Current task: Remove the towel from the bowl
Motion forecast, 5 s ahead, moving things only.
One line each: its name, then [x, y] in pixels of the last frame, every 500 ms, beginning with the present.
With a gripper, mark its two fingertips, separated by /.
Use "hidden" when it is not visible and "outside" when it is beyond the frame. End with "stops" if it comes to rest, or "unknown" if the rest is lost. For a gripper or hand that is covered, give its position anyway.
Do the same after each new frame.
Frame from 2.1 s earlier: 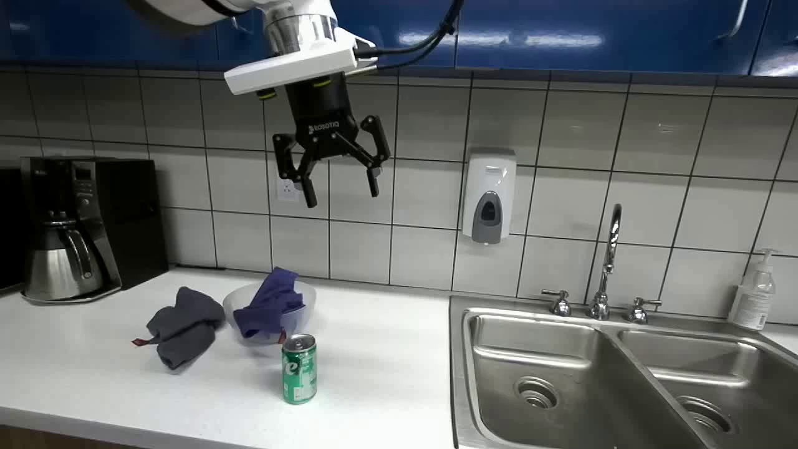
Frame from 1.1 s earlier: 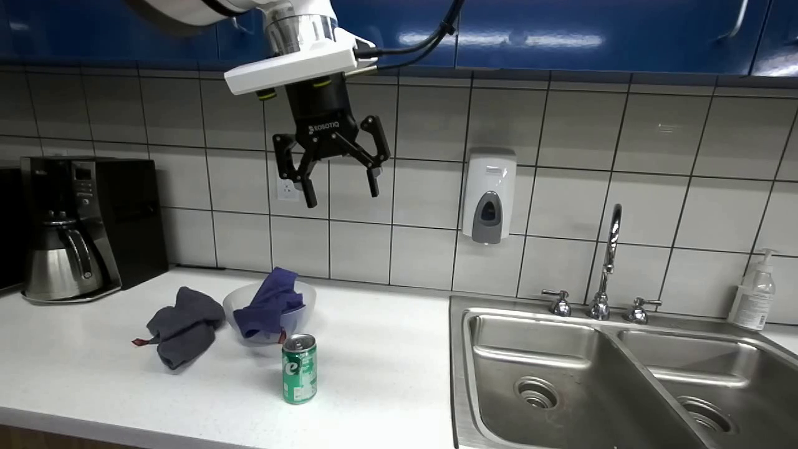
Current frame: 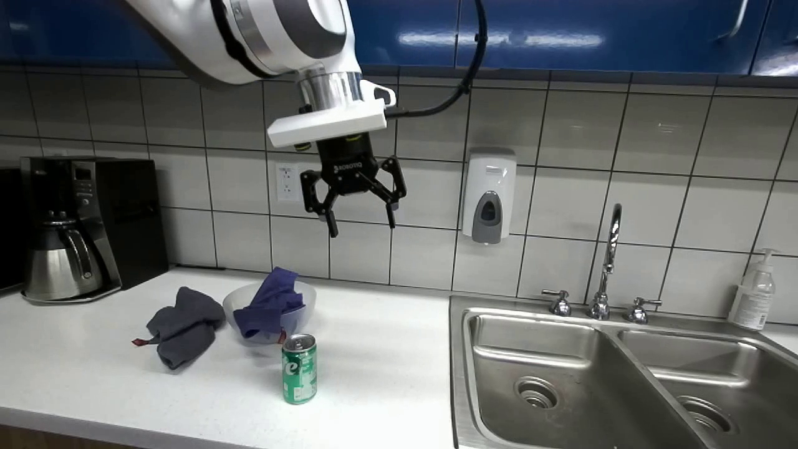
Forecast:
gripper: [392, 227]/[339, 237] [400, 247]/[352, 254] [380, 248]/[336, 254] [365, 258]/[323, 265] [335, 259]/[294, 265] [329, 273]/[289, 279] [319, 280]/[281, 285] [303, 284]/[265, 289] [294, 294]/[256, 297] [298, 295]/[261, 297] [298, 300]/[262, 299]

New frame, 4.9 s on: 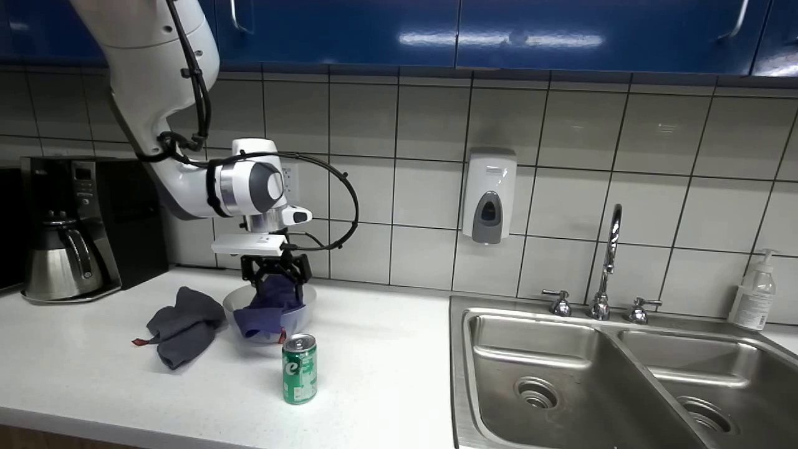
purple towel: [271, 309] [269, 312] [269, 313] [268, 314] [268, 316] [268, 314] [265, 308] [261, 294] [269, 275] [287, 258] [303, 233]
gripper: [299, 298]/[263, 297] [296, 306]/[260, 305] [289, 322]/[253, 320] [289, 325]/[253, 323] [279, 328]/[265, 327] [275, 314]/[274, 314] [270, 285]/[269, 285] [275, 260]/[274, 260] [282, 230]/[281, 230] [300, 207]/[298, 207] [327, 168]/[326, 168]

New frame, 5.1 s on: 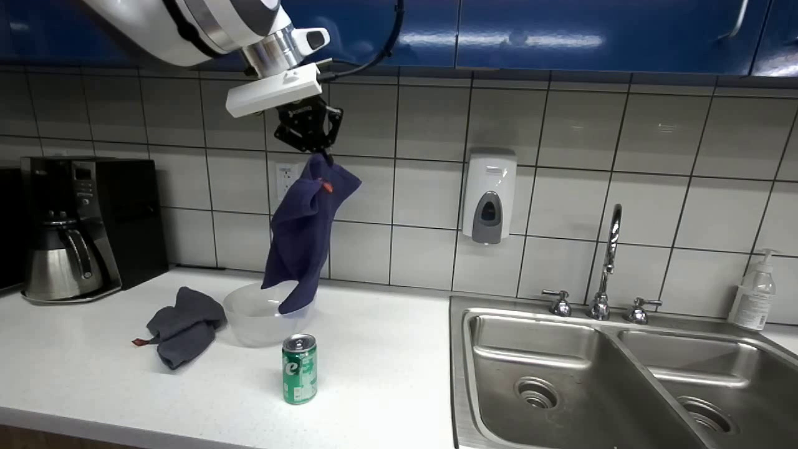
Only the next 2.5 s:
purple towel: [305, 229] [361, 261] [393, 269] [403, 313] [403, 326] [403, 338]
gripper: [331, 164]/[330, 164] [370, 158]/[369, 159] [408, 180]/[407, 180] [421, 208]/[419, 208] [417, 237]/[415, 238] [419, 255]/[413, 256]

